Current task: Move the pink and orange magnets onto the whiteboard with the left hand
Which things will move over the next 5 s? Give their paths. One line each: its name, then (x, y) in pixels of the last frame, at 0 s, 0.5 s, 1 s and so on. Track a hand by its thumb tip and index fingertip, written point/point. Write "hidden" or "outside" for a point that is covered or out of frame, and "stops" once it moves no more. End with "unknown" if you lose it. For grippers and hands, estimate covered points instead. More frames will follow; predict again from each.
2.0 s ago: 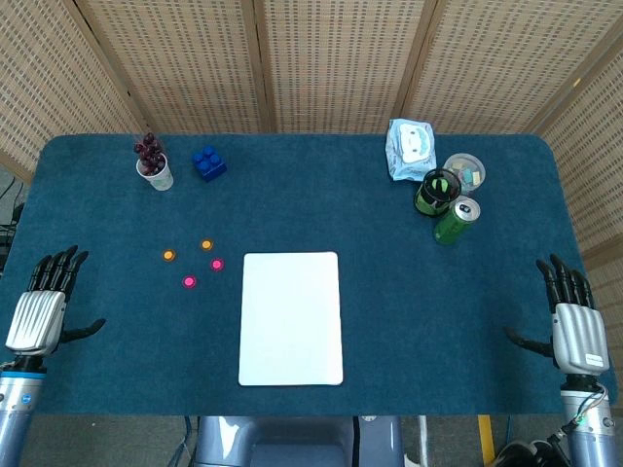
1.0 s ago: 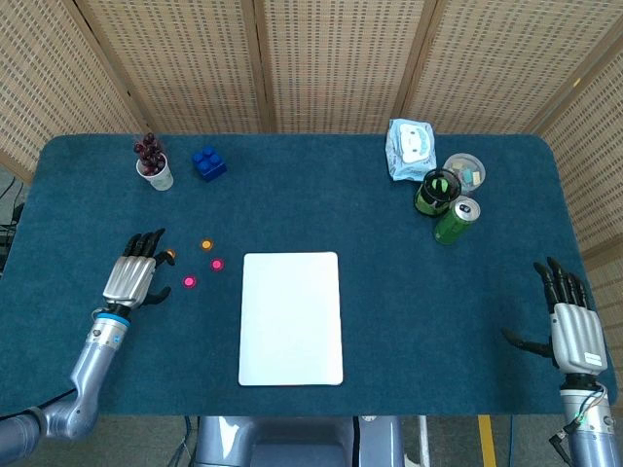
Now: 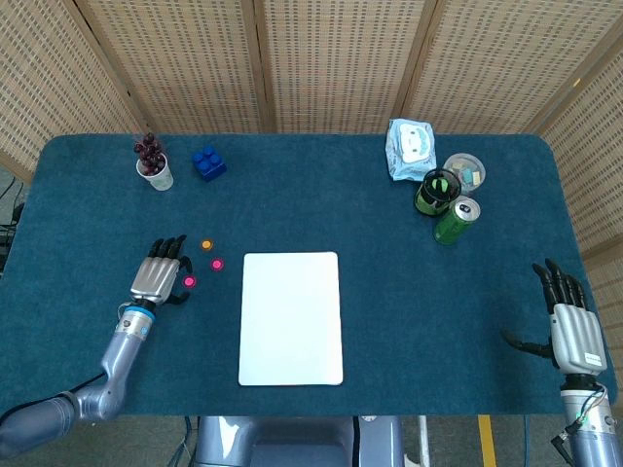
pink round magnet: (189, 282) (190, 279) (188, 279) (210, 275) (238, 275) (249, 275) (248, 274) (248, 274) (248, 274) (248, 274) hidden
pink round magnet: (217, 265) (217, 265) (217, 265) (217, 265) hidden (217, 265) (217, 265) (218, 265) (227, 265) (257, 268) (276, 273)
left robot hand: (188, 293)/(190, 272) (191, 286)/(193, 272) (190, 286)/(192, 272) (214, 281)/(218, 260) (247, 281)/(257, 239) (236, 279)/(246, 239) (214, 275)/(220, 251) (218, 272)/(221, 257) (226, 273)/(230, 258) (256, 278)/(264, 250) (266, 281)/(279, 232)

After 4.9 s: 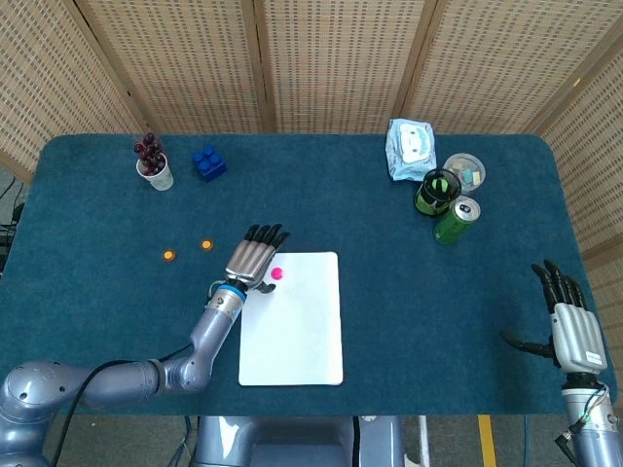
orange round magnet: (206, 245) hidden (206, 245) (206, 245) (206, 245) (213, 244) (242, 267) (253, 288) stops
left robot hand: (274, 286)/(289, 233) (232, 262)/(239, 226) (206, 255)/(209, 230) (205, 253)/(207, 232) (207, 252)/(208, 237) (214, 251)/(215, 238) (240, 274)/(246, 260) (251, 297)/(258, 282) (248, 298)/(253, 283) (236, 288)/(248, 241) (175, 273)/(179, 237)

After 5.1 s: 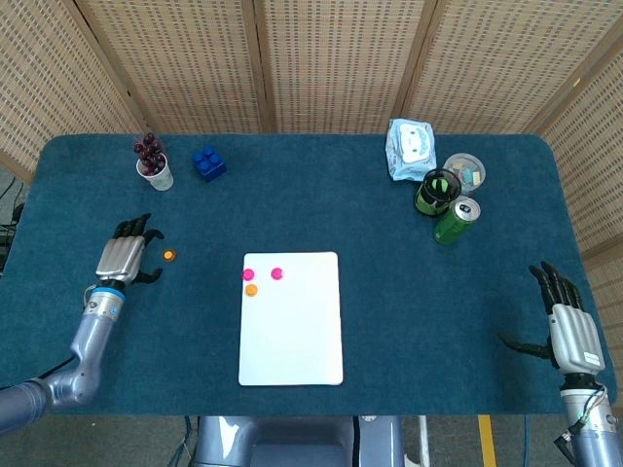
orange round magnet: (169, 255) (169, 255) (169, 255) (169, 255) (169, 257) (166, 257) (188, 249) (269, 277) (280, 288) stops
left robot hand: (161, 270)/(163, 238) (158, 267)/(161, 242) (167, 265)/(169, 243) (168, 264)/(170, 244) (168, 264)/(169, 249) (166, 264)/(166, 250) (187, 257)/(188, 242) (267, 285)/(272, 270) (278, 296)/(283, 281) (277, 295)/(282, 280) (278, 298)/(289, 269)

